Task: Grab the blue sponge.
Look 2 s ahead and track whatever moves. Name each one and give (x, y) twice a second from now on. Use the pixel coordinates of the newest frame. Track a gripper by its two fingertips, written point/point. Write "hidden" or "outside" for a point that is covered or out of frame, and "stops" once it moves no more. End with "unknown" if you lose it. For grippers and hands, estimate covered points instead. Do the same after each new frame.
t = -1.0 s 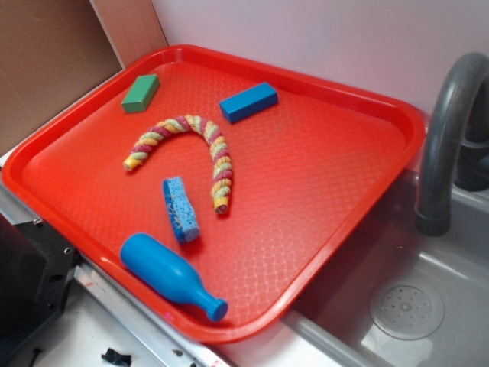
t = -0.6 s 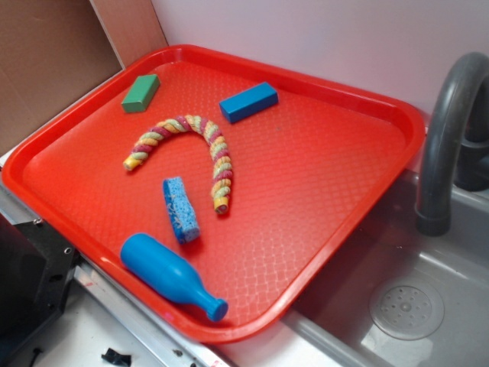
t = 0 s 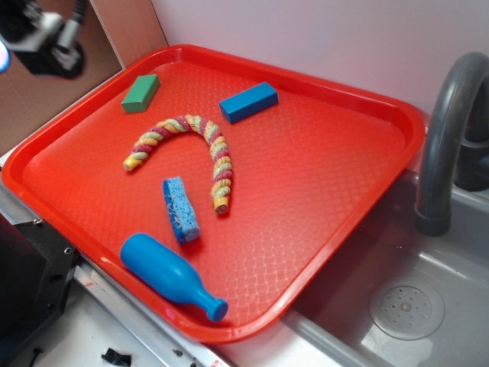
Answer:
robot's right gripper: (8, 58)/(64, 61) (81, 129)/(145, 107) (139, 179)/(200, 165) (165, 212)/(224, 206) (177, 213)/(217, 209)

